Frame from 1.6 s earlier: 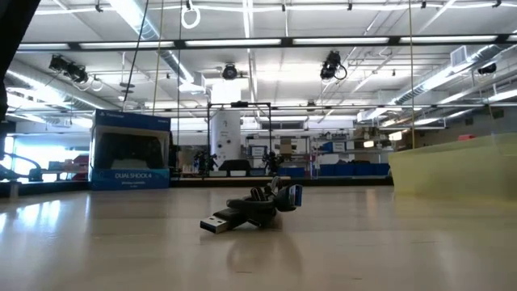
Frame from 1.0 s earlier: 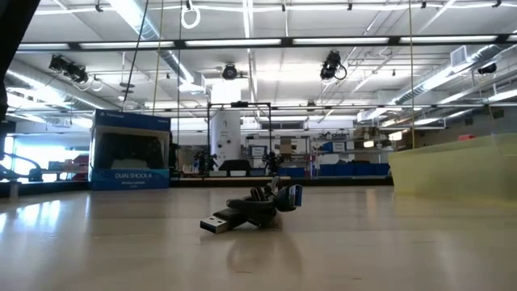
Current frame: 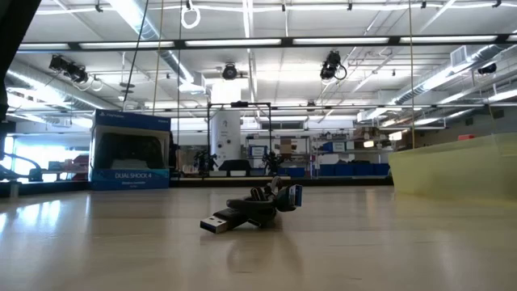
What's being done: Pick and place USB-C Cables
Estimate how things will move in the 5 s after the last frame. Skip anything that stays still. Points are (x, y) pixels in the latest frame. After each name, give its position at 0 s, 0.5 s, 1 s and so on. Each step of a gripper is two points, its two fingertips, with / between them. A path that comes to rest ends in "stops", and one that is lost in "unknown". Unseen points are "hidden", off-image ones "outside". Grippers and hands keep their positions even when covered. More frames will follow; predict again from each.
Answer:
small coiled black USB cable: (254, 207) (254, 207) (254, 207) (254, 207) (254, 207) (254, 207) (254, 207) (262, 197) (301, 149) (322, 76) (306, 8)
robot's left gripper: outside outside outside outside (269, 0)/outside (247, 112)/(285, 87) (260, 161)/(300, 133) (243, 213)/(287, 193) (292, 188)/(295, 186) (344, 57)/(345, 55) outside
robot's right gripper: outside (446, 17)/(446, 19) (489, 83)/(490, 85) outside (502, 120)/(514, 139) (485, 91)/(498, 117) (485, 55)/(497, 87) (458, 34)/(470, 68) (447, 32)/(459, 66) outside/(392, 10) outside

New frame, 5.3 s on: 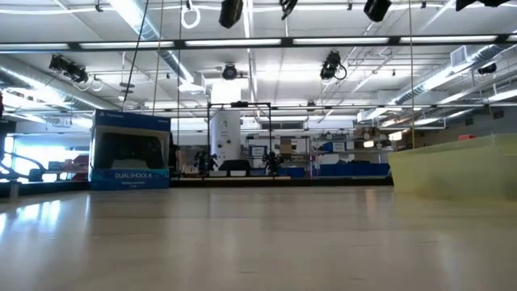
small coiled black USB cable: (288, 2) (288, 2) (288, 2) (288, 2) (287, 0) (287, 1) (288, 2) (299, 6) (349, 27) (427, 56) (500, 83)
robot's left gripper: outside outside outside outside outside outside outside outside outside outside (160, 31)/(167, 15)
robot's right gripper: outside outside outside outside outside outside outside outside outside (382, 68)/(383, 70) (473, 111)/(478, 115)

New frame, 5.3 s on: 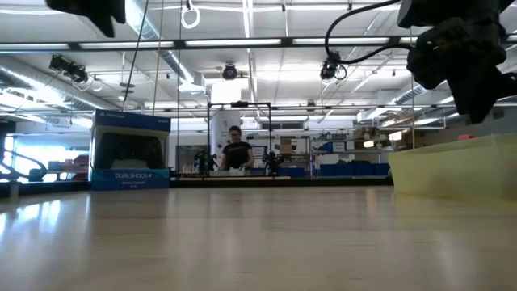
long bundled black USB cable: hidden hidden hidden hidden hidden hidden hidden (105, 204) (279, 64) (339, 1) (335, 2)
robot's left gripper: (113, 38)/(123, 25) (5, 28)/(26, 18) outside outside outside outside outside (41, 222)/(65, 217) (320, 40)/(333, 27) outside outside
robot's right gripper: (464, 114)/(476, 122) (447, 109)/(463, 122) (434, 96)/(448, 113) (471, 76)/(482, 99) (485, 71)/(494, 95) (486, 70)/(495, 95) (489, 66)/(498, 92) (481, 63)/(490, 90) (482, 61)/(488, 88) outside outside

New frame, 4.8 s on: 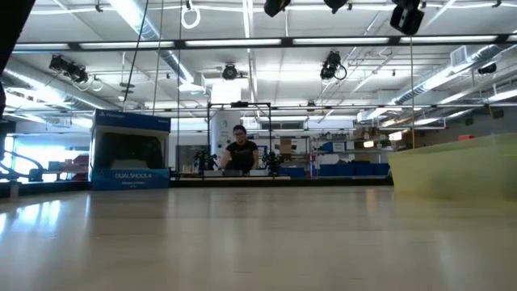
small coiled black USB cable: hidden hidden hidden hidden hidden hidden hidden hidden hidden (345, 166) (296, 179)
long bundled black USB cable: (335, 2) hidden hidden (486, 101) (501, 118) hidden hidden hidden hidden (367, 171) (319, 182)
translucent yellow plastic bin: (467, 168) (467, 168) (467, 168) (467, 168) (467, 168) (467, 168) (466, 168) (450, 168) (412, 162) (361, 157) (306, 166)
robot's left gripper: outside outside (315, 17)/outside (274, 36)/(286, 22) (275, 35)/(288, 21) (253, 41)/(265, 29) (227, 23)/(237, 12) (217, 19)/(227, 9) (216, 19)/(226, 9) (220, 8)/outside outside
robot's right gripper: outside outside outside/(365, 4) (463, 97)/(465, 100) (482, 122)/(494, 126) (408, 105)/(428, 119) (412, 145)/(431, 153) (420, 170)/(430, 175) (392, 165)/(393, 165) (362, 145)/(362, 146) (316, 166)/(316, 166)

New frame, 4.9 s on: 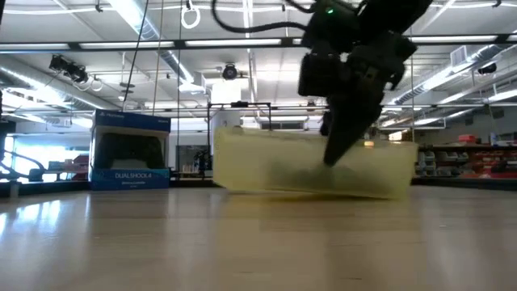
small coiled black USB cable: (302, 178) (274, 183) (259, 186) (264, 185) (269, 184) (271, 183) stops
long bundled black USB cable: (325, 181) (294, 185) (279, 186) (285, 186) (290, 185) (294, 184) stops
translucent yellow plastic bin: (313, 165) (276, 170) (256, 173) (262, 173) (267, 173) (270, 173) stops
robot's right gripper: (330, 162)/(330, 162) (266, 170)/(266, 170) (282, 179)/(282, 179) (286, 182)/(286, 182) (287, 182)/(287, 183) (290, 173)/(291, 177) (292, 168)/(292, 174) (283, 163)/(284, 170) (284, 137)/(286, 152) (326, 66)/(324, 88) (366, 2)/(362, 28)

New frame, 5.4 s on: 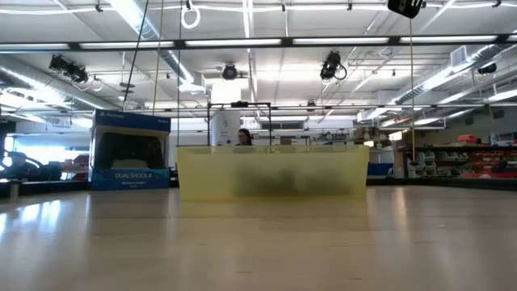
robot's left gripper: outside outside outside outside outside (155, 38)/(154, 38) (148, 57)/(147, 56) (149, 60)/(148, 59) (153, 67)/(153, 66) (153, 67)/(153, 66) (148, 80)/(148, 80)
robot's right gripper: outside outside outside outside outside (421, 20)/(421, 20) (405, 27)/(405, 27) (406, 30)/(406, 30) (405, 32)/(405, 33) stops

